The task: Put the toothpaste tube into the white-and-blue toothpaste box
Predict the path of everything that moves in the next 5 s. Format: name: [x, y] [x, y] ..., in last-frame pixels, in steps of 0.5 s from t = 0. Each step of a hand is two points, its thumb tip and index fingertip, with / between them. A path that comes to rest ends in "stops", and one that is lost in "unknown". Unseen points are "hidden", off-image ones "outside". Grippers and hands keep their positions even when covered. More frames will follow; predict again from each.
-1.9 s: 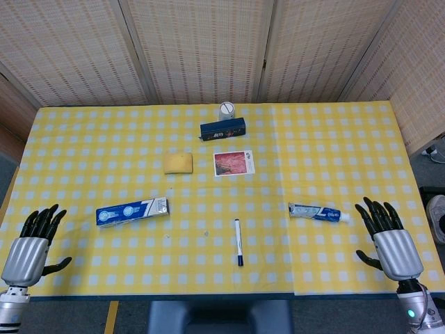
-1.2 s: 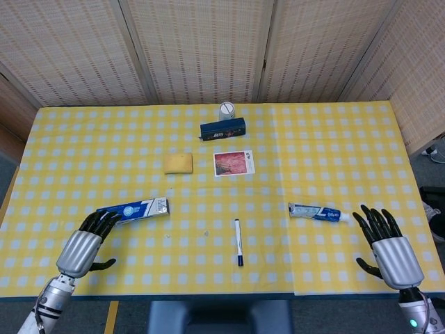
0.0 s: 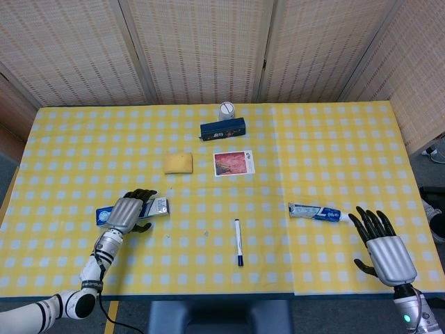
white-and-blue toothpaste box: [133, 212] [131, 210] [131, 210] [131, 213] [132, 219] [143, 233] [141, 233] [139, 231] [136, 227] [134, 225] [132, 224]
left robot hand: [151, 224]/[157, 192] [145, 217]/[147, 192] [144, 219]/[147, 195] [144, 220]/[146, 198] [145, 225]/[147, 204] [154, 242]/[157, 219] [152, 242]/[155, 218] [150, 240]/[152, 216] [147, 236]/[148, 212] [145, 233]/[146, 210] [143, 232]/[145, 209]
right robot hand: [355, 260]/[348, 214] [355, 260]/[350, 213] [357, 261]/[352, 214] [358, 261]/[354, 215] [351, 263]/[344, 217] [321, 249]/[310, 223] [305, 231]/[298, 209] [308, 219]/[304, 200] [306, 217]/[302, 200] [305, 218]/[301, 202] [302, 219]/[298, 204]

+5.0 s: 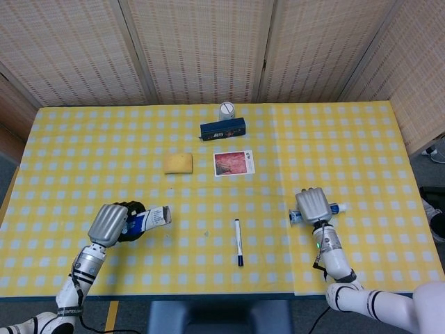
white-and-blue toothpaste box: [132, 224] [131, 223] [131, 224] [140, 228] [155, 235] [170, 242] [177, 240] [178, 233] [177, 231] stops
toothpaste tube: [317, 212] [311, 209] [303, 211] [276, 212] [245, 213] [221, 205] [216, 209] [215, 208] [211, 211] [207, 214] [200, 209]
left robot hand: [143, 232]/[145, 209] [142, 232]/[143, 209] [141, 232]/[143, 209] [151, 234]/[150, 211] [167, 239]/[165, 216] [180, 246]/[179, 223] [187, 245]/[184, 220] [186, 238]/[182, 213] [186, 236]/[182, 211] [186, 237]/[183, 212] [185, 234]/[179, 209]
right robot hand: [302, 219]/[298, 204] [299, 218]/[296, 202] [293, 217]/[296, 206] [273, 221]/[269, 204] [241, 219]/[239, 201] [219, 207]/[215, 191] [213, 210]/[208, 194] [215, 211]/[211, 196] [211, 217]/[206, 202] [206, 221]/[203, 207] [209, 225]/[204, 168]

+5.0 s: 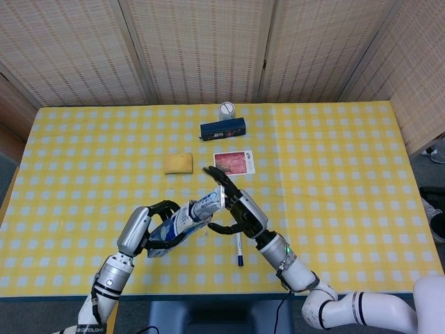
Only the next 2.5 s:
white-and-blue toothpaste box: [177, 229] [175, 223] [164, 224] [160, 225] [161, 230] [165, 233]
toothpaste tube: [200, 209] [179, 218] [170, 220] [166, 222] [167, 228] hidden
left robot hand: [185, 234]/[179, 209] [180, 230]/[173, 203] [174, 231]/[171, 207] [170, 234]/[170, 211] [170, 240]/[175, 217] [175, 244]/[184, 210]
right robot hand: [209, 225]/[204, 168] [215, 221]/[208, 168] [241, 230]/[233, 178] [280, 233]/[267, 192] [315, 236]/[304, 198] [330, 238]/[322, 198]

